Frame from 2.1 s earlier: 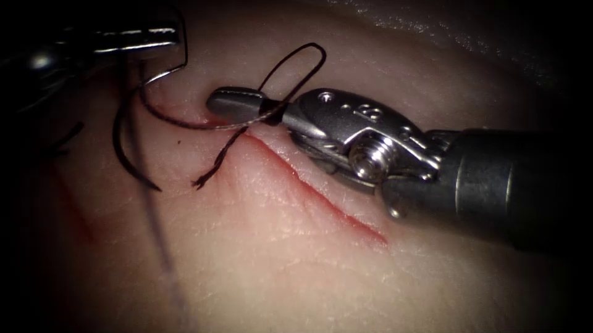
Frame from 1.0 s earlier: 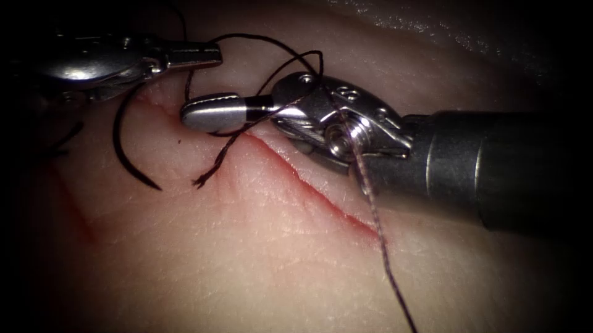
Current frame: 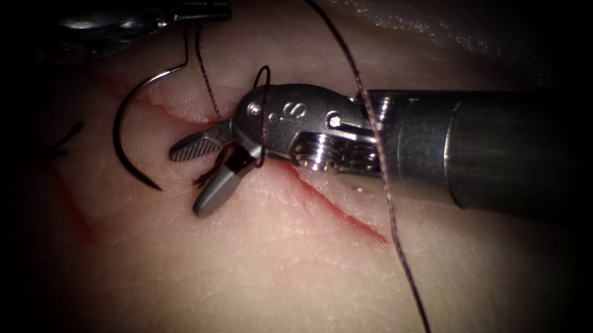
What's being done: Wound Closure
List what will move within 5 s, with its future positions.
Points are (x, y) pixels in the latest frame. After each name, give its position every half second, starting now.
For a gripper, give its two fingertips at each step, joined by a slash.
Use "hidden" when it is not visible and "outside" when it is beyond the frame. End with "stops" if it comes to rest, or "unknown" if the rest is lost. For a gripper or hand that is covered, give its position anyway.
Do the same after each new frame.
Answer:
curved suture needle: (135, 120) (135, 120) (135, 120) (135, 121) (135, 121) (133, 122) (138, 119) (149, 117) stops
black suture thread: (296, 130) (295, 130) (292, 122) (255, 153) (208, 193) (180, 214) (178, 207) (186, 193) (198, 161) (210, 130) (222, 109)
left gripper: (228, 6)/(229, 16) (227, 12)/(228, 23) (214, 19)/(215, 31) outside outside outside outside outside outside outside outside
right gripper: (198, 214)/(170, 155) (192, 216)/(164, 156) (195, 177)/(186, 159) (204, 160)/(200, 150) (216, 148)/(211, 138) (217, 137)/(212, 127) (220, 125)/(216, 116) (228, 113)/(225, 104) (223, 99)/(221, 90) (217, 86)/(217, 76) (197, 87)/(199, 77)

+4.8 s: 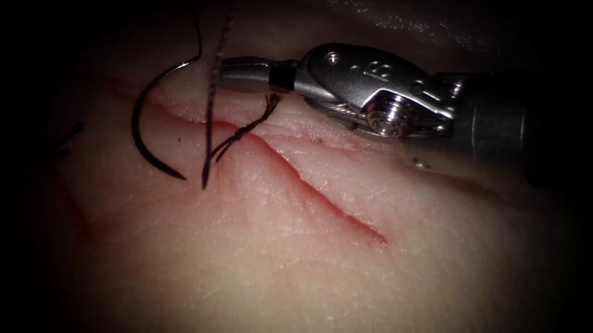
black suture thread: (217, 111) (230, 106) (352, 93) (338, 116) (327, 127) (310, 136) (306, 155) (311, 173) (313, 173) (310, 161) (303, 144)
left gripper: outside outside (284, 0)/(285, 0) (264, 19)/(265, 31) (240, 36)/(242, 48) (213, 68)/(215, 80) (221, 107)/(224, 121) (241, 122)/(243, 138) (242, 117)/(244, 135) (250, 101)/(252, 116) (253, 62)/(255, 72)
right gripper: (213, 78)/(215, 68) (172, 101)/(175, 91) (144, 91)/(147, 79) (173, 53)/(180, 43) (209, 61)/(216, 52) (234, 61)/(244, 50) (233, 73)/(269, 57) (226, 102)/(285, 88) (229, 111)/(281, 108) (237, 101)/(275, 99) (231, 100)/(257, 97)

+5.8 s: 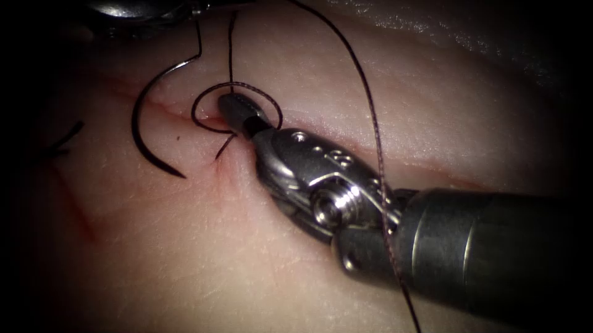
curved suture needle: (152, 117) (152, 117) (153, 112) (153, 110) (149, 136) (147, 155) (148, 154) (149, 152) (150, 149) stops
black suture thread: (292, 116) (323, 119) (333, 117) (330, 116) (300, 126) (276, 131) (272, 122) (261, 113) (232, 102) (233, 102) (264, 107)
left gripper: (258, 0)/(260, 0) outside outside outside outside outside outside outside outside outside (168, 38)/(174, 113)
right gripper: (221, 99)/(229, 94) (216, 121)/(226, 115) (213, 113)/(224, 107) (212, 112)/(222, 106) (207, 158)/(216, 153) (205, 190)/(214, 186) (209, 183)/(219, 179) (216, 176)/(225, 171) (227, 171)/(242, 163) (227, 182)/(258, 159) (232, 177)/(253, 163)

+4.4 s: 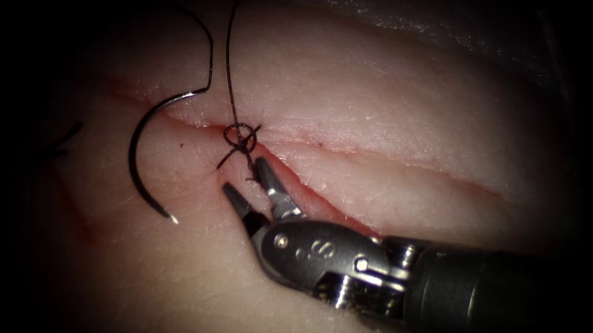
curved suture needle: (151, 147) (151, 147) (151, 147) (151, 147) (156, 143) (157, 118) (156, 89) (162, 64) (173, 43) (184, 33) (195, 23)
black suture thread: (233, 102) (249, 105) (311, 115) (314, 112) (319, 111) (325, 114) (331, 119) (335, 120) (338, 120) (327, 114) (317, 108)
left gripper: outside (175, 34)/(177, 103) (159, 50)/(177, 137) (203, 48)/(234, 100) (242, 49)/(267, 78) (257, 37)/(273, 56) (267, 22)/(274, 33) outside outside outside outside
right gripper: (225, 184)/(259, 158) (232, 177)/(253, 163) (233, 176)/(252, 163) (235, 172)/(246, 165) (232, 170)/(241, 165) (222, 176)/(246, 156) (210, 183)/(254, 146) (210, 178)/(246, 148) (218, 165)/(226, 158) (213, 170)/(241, 150) (209, 176)/(255, 143)

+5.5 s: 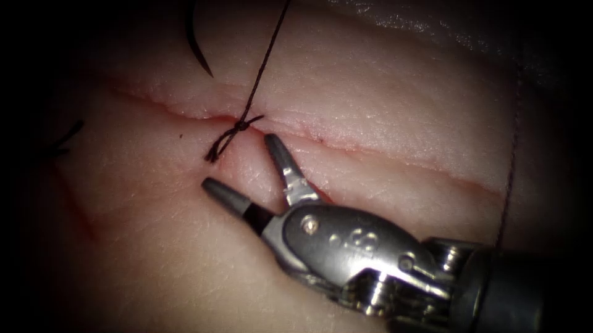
curved suture needle: (206, 13) (199, 16) (191, 20) (188, 27) (187, 35) (185, 43) (189, 30) (262, 16) (367, 46) (389, 54) (389, 54)
black suture thread: (306, 102) (283, 98) (259, 93) (256, 91) (256, 90) (257, 88) (275, 58) (329, 47) (324, 87) (320, 97) (320, 101)
left gripper: outside outside outside outside outside outside outside outside outside (376, 0)/(411, 38) (247, 37)/(284, 120)
right gripper: (205, 182)/(270, 135) (204, 145)/(266, 107) (203, 107)/(262, 80) (202, 95)/(248, 74) (201, 88)/(232, 73) (200, 82)/(215, 73) (222, 96)/(269, 69) (265, 127)/(320, 92) (240, 222)/(295, 173) (232, 234)/(285, 178) (238, 213)/(280, 150)

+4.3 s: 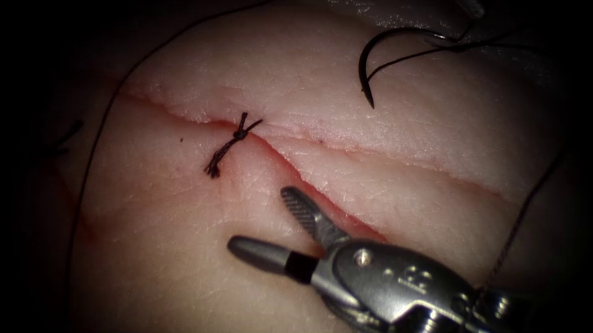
black suture thread: (320, 97) (320, 97) (320, 106) (320, 109) (319, 111) (316, 111) stops
left gripper: (449, 0)/(479, 13) (266, 0)/(309, 75) (220, 92)/(246, 187) (218, 133)/(230, 179) (214, 161)/(216, 169) (208, 153)/(207, 161) (210, 171)/(207, 178) (212, 170)/(207, 176) (215, 169)/(210, 174) (211, 179)/(207, 184) (171, 190)/(166, 196)
right gripper: (230, 242)/(284, 189) (234, 221)/(285, 162) (244, 200)/(272, 131) (241, 204)/(266, 134) (237, 203)/(259, 133) (219, 186)/(236, 118) (195, 186)/(205, 120) (186, 168)/(194, 105) (178, 158)/(188, 96) (173, 147)/(177, 123) (187, 152)/(197, 98)

